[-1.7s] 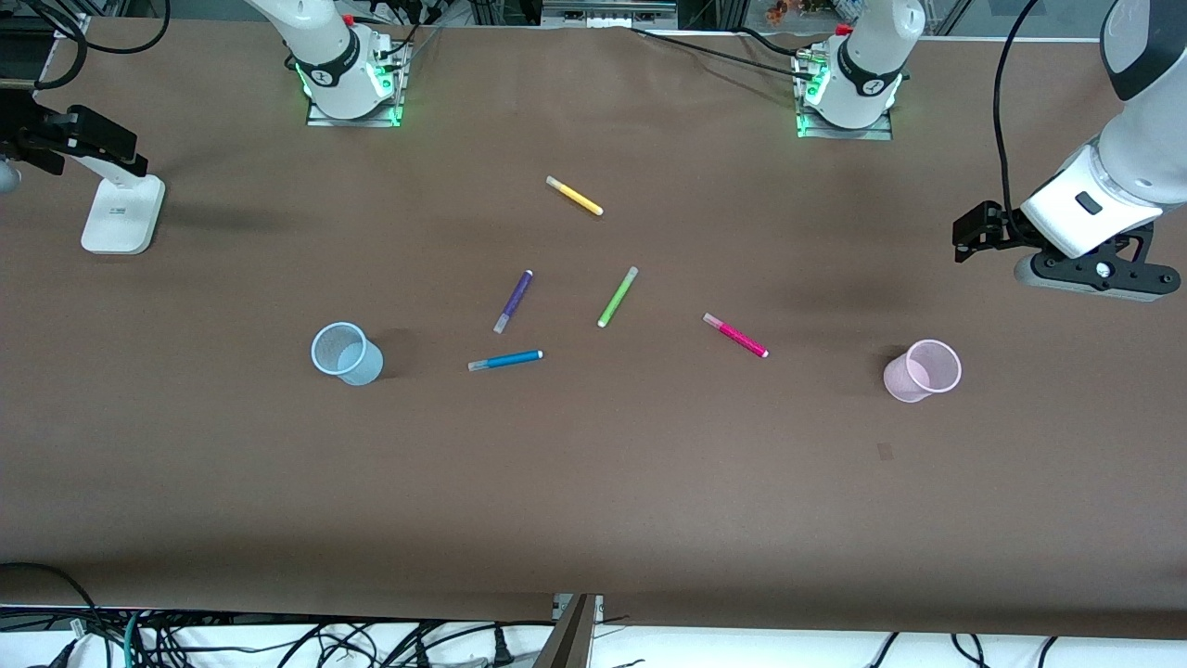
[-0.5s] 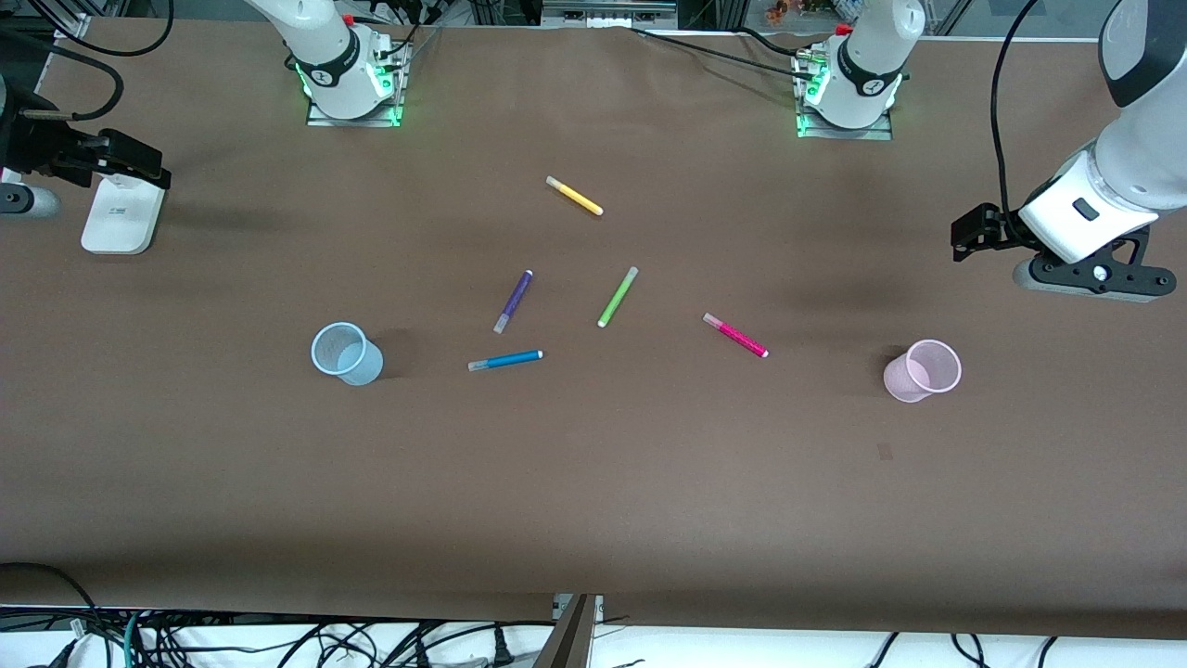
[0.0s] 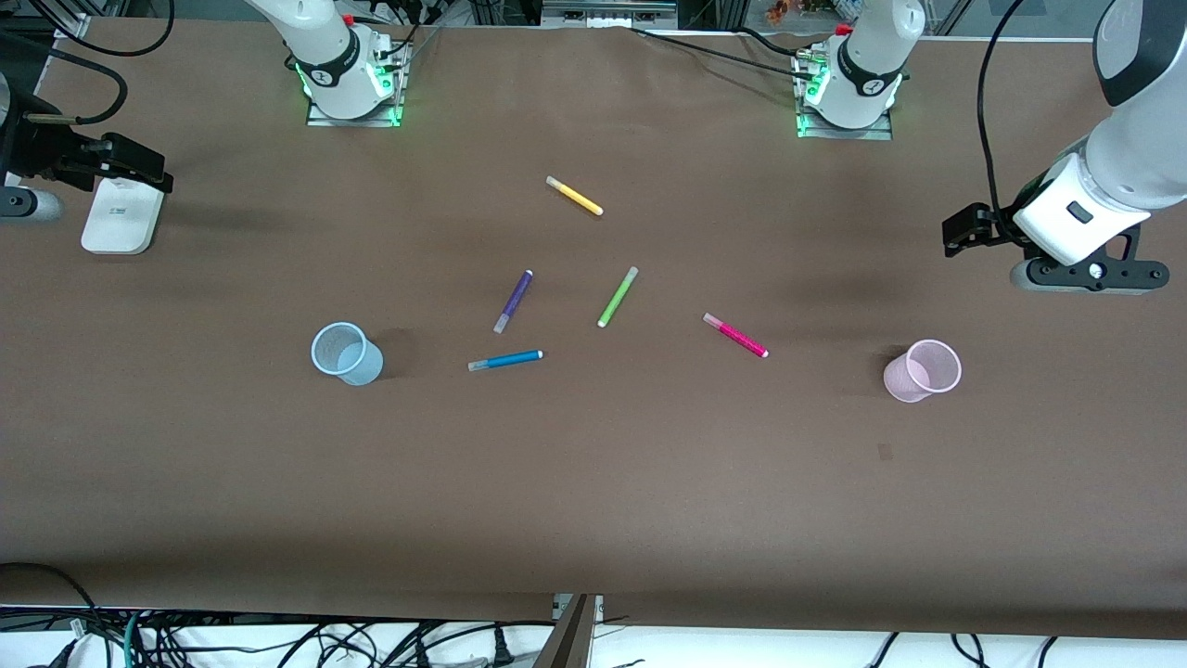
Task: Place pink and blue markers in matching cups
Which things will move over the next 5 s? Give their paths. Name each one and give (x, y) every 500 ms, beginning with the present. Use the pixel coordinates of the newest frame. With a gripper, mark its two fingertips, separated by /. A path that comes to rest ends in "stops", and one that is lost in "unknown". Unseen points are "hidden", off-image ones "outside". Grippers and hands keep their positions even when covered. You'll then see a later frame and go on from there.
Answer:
pink marker: (736, 336) (736, 336) (736, 336) (736, 336) (736, 336) (736, 336) (736, 336) (736, 336) (735, 337) (733, 340) (764, 289)
robot's left gripper: (950, 250)/(1023, 253) (909, 246)/(973, 235) (841, 260)/(896, 231) (767, 310)/(811, 274) (714, 331)/(749, 294) (702, 337)/(732, 303) (701, 339)/(727, 304) (705, 335)/(723, 312) (709, 327)/(715, 320) (708, 326)/(714, 319) (712, 297)/(717, 288)
robot's right gripper: (95, 184)/(167, 186) (94, 184)/(167, 186) (124, 214)/(196, 208) (144, 227)/(215, 220) (254, 274)/(315, 286) (339, 310)/(389, 338) (421, 331)/(450, 374) (483, 336)/(502, 377) (498, 341)/(510, 376) (501, 350)/(510, 380) (511, 362)/(514, 369)

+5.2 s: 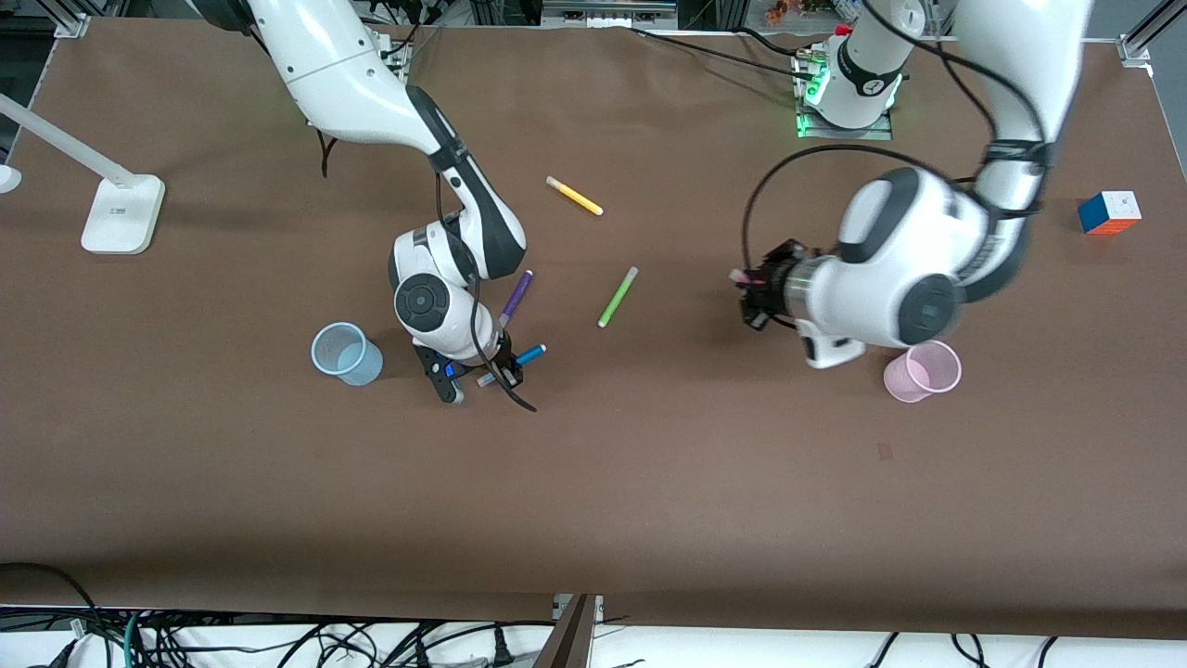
blue marker: (512, 366) (443, 338) (364, 314) (336, 315) (340, 325) (348, 334) (351, 343) stops
pink marker: (764, 289) (861, 308) (909, 334) (929, 348) (928, 359) stops
robot's left gripper: (738, 285)/(744, 276) (837, 294)/(843, 285) (903, 326)/(907, 317) (925, 333)/(928, 324) (924, 344)/(930, 324) (939, 354)/(952, 311) (900, 320)/(945, 290) (927, 326)/(1000, 330) (942, 311)/(1019, 319) (951, 290)/(1027, 295) (976, 276)/(1051, 276)
robot's right gripper: (511, 362)/(515, 369) (439, 334)/(445, 341) (354, 314)/(360, 321) (333, 316)/(337, 323) (345, 325)/(348, 332) (340, 326)/(342, 332) (328, 317)/(338, 349) (252, 296)/(281, 326) (144, 232)/(211, 244) (95, 214)/(174, 216) (93, 210)/(171, 216)

